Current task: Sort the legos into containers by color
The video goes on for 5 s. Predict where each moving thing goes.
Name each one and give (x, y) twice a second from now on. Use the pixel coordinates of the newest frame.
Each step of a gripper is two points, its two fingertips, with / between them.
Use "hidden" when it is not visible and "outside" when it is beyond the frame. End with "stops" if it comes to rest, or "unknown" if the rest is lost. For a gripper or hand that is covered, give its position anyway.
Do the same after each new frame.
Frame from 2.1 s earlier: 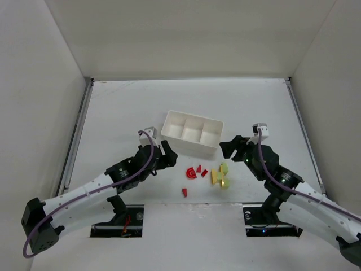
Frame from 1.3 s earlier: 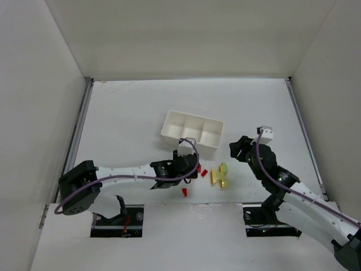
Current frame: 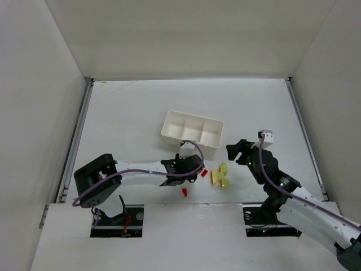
small red slope lego: (184, 193) (184, 193) (184, 193) (184, 193) (184, 193) (184, 193) hidden hidden hidden (157, 150) hidden
small red lego brick: (204, 173) (204, 173) (204, 173) (204, 173) hidden hidden hidden (204, 161) (196, 143) (175, 124) (176, 125)
robot's left gripper: (186, 170)/(194, 171) (174, 137)/(182, 136) (170, 124)/(180, 123) (168, 129)/(178, 128) (165, 172)/(174, 173) (174, 188)/(185, 191) (178, 192)/(188, 195) (182, 191)/(188, 192) (182, 182)/(186, 182) (156, 153)/(160, 151) (164, 135)/(168, 134)
robot's right gripper: (227, 145)/(240, 147) (226, 146)/(238, 147) (225, 147)/(237, 148) (206, 169)/(208, 169) (201, 173)/(209, 173) (202, 170)/(209, 170) (204, 166)/(207, 166) (204, 158)/(207, 158) (196, 134)/(199, 134) (174, 119)/(177, 119) (185, 114)/(191, 114)

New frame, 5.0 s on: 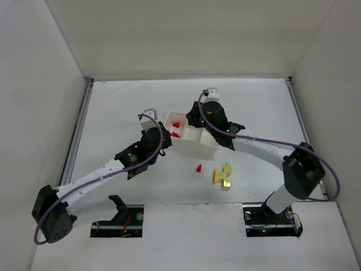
small red slope lego: (199, 168) (199, 168) (199, 168) hidden hidden hidden (173, 123) stops
short yellow lego brick: (217, 176) (217, 176) (217, 176) (217, 176) (217, 176) (217, 176) (217, 176) (217, 176) (216, 175) (213, 174) (205, 164)
long yellow lego plate: (225, 176) (225, 176) (225, 176) (225, 176) (225, 176) (225, 176) (225, 176) (225, 176) (224, 176) (222, 175) (213, 165)
light green lego brick: (222, 176) (222, 176) (222, 176) hidden hidden (222, 176) (222, 176) (222, 176) (221, 175) (218, 175) (210, 165)
light green lego brick: (228, 183) (228, 183) (228, 183) (228, 183) (228, 183) (228, 183) (228, 183) (228, 183) (227, 183) (224, 182) (216, 172)
robot's left gripper: (165, 133)/(169, 132) (172, 123)/(179, 123) (169, 115)/(178, 114) (156, 139)/(165, 137) (154, 140)/(163, 139) (148, 142)/(154, 140) (153, 142)/(158, 140) (174, 157)/(181, 158) (184, 169)/(191, 170) (187, 172)/(194, 174) (189, 166)/(200, 168)
robot's right gripper: (188, 115)/(193, 115) (199, 145)/(208, 144) (197, 161)/(206, 159) (195, 171)/(203, 169) (195, 167)/(199, 166) (177, 118)/(181, 118) (176, 119)/(184, 119) (220, 157)/(230, 158) (224, 167)/(234, 169) (220, 167)/(227, 169) (211, 156)/(218, 157)

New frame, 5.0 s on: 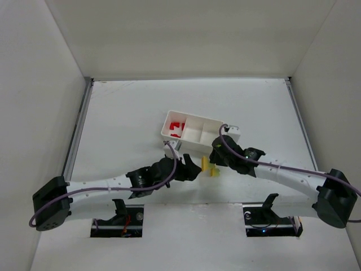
short yellow lego brick: (205, 163) (197, 159) (197, 156) (196, 152) (194, 148) (188, 146) (180, 146) (181, 143) (184, 142) (185, 141) (182, 138)
long yellow lego plate: (213, 165) (205, 159) (204, 158) (205, 155) (206, 157) (203, 168) (204, 176) stops
light green lego brick: (210, 164) (202, 159) (202, 156) (201, 153) (200, 149) (194, 147) (186, 147) (186, 144) (189, 142) (193, 140) (205, 135)
light green lego brick: hidden hidden (207, 148) (209, 145) (211, 145) hidden hidden (205, 168) stops
light green lego brick: (216, 172) (209, 167) (209, 165) (210, 163) (210, 165) (208, 174) (209, 182) stops
robot's left gripper: (189, 166)/(200, 168) (192, 156)/(199, 155) (194, 159)/(200, 158) (193, 155)/(198, 155) (194, 149)/(198, 149) (185, 149)/(189, 148) (177, 150)/(180, 149) (180, 142)/(182, 141) (184, 142)/(185, 140) (187, 143)/(187, 142) (182, 141)/(183, 140)
robot's right gripper: (211, 156)/(218, 157) (201, 149)/(207, 149) (202, 149)/(208, 149) (204, 146)/(210, 147) (208, 143)/(214, 144) (201, 163)/(207, 163) (199, 162)/(211, 162) (199, 138)/(205, 137) (191, 138)/(194, 137) (191, 139)/(192, 139) (203, 134)/(204, 134)

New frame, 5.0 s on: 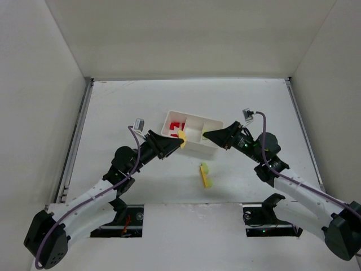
short yellow lego brick: (182, 138) (189, 127) (193, 130) (192, 135) stops
long yellow lego plate: (204, 176) (204, 176) (204, 176) (204, 176) (204, 176) (204, 176) (204, 176) (203, 174) (201, 171) (198, 168) (197, 166)
light green lego brick: (205, 134) (211, 135) (214, 136) hidden hidden hidden hidden hidden hidden hidden hidden
light green lego brick: (205, 168) (205, 168) (205, 168) (205, 168) (205, 168) (205, 168) (205, 168) (203, 165) (201, 161) (198, 157) (197, 155)
robot's left gripper: (182, 141)/(183, 139) (188, 130)/(192, 128) (189, 129)/(196, 129) (187, 126)/(197, 126) (171, 140)/(181, 140) (176, 158)/(185, 159) (176, 162)/(184, 160) (179, 166)/(187, 163) (185, 166)/(192, 163) (191, 168)/(199, 165) (194, 165)/(199, 163)
robot's right gripper: (204, 133)/(205, 134) (210, 134)/(213, 135) (213, 135)/(218, 136) (211, 131)/(216, 132) (210, 127)/(218, 128) (209, 140)/(215, 140) (201, 181)/(213, 180) (206, 183)/(213, 182) (203, 178)/(209, 177) (199, 174)/(205, 173) (198, 173)/(204, 173)

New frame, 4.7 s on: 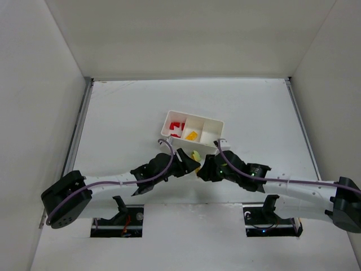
long yellow lego plate: (197, 166) (196, 165) (196, 165) (196, 161) (193, 163) (193, 162) (193, 161) (192, 161) (191, 160) stops
light green lego brick: (196, 156) (197, 155) (197, 154) (199, 151) (196, 153) (196, 152) (196, 150) stops
robot's left gripper: (192, 166)/(199, 164) (194, 164)/(199, 163) (194, 164)/(199, 162) (195, 160)/(199, 159) (191, 162)/(194, 161) (194, 161)/(195, 160) (193, 159)/(194, 158) (193, 160)/(194, 159) (192, 158)/(192, 157) stops
robot's right gripper: (198, 173)/(204, 172) (197, 173)/(203, 173) (196, 173)/(202, 173) (194, 169)/(204, 169) (203, 150)/(211, 150) (198, 143)/(203, 143) (195, 147)/(199, 147) (195, 148)/(197, 148) (198, 146)/(199, 147) (194, 146)/(195, 147) (193, 147)/(193, 148)

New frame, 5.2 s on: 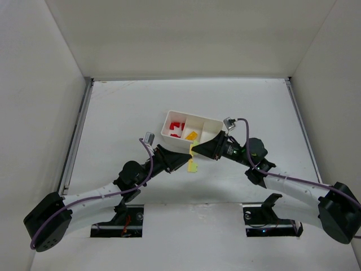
long yellow lego plate: (191, 158) (188, 157) (185, 153) (186, 151) (186, 147) (184, 140) (185, 139) (186, 139) (187, 139) (183, 140) (183, 137)
light green lego brick: (196, 147) (199, 148) (206, 138) (209, 128) (212, 139) stops
light green lego brick: (193, 167) (191, 166) (188, 162) (190, 160) (190, 156) (188, 148) (189, 147) (190, 146) (191, 147) (200, 142) (213, 130)
robot's left gripper: (191, 155)/(191, 154) (190, 156)/(190, 155) (184, 149)/(183, 148) (186, 147)/(187, 146) (186, 146)/(187, 144) (182, 136)/(182, 134) (183, 134)/(182, 132) (188, 138)/(187, 136) (187, 138)/(187, 136) (183, 139)/(182, 137) (184, 135)/(184, 133)
robot's right gripper: (192, 148)/(193, 149) (194, 149)/(194, 150) (203, 139)/(205, 140) (204, 126)/(210, 127) (208, 130)/(220, 131) (202, 143)/(209, 141) (192, 152)/(194, 150) (190, 147)/(192, 147) (189, 146)/(191, 146) (197, 140)/(198, 140) (210, 129)/(215, 130)

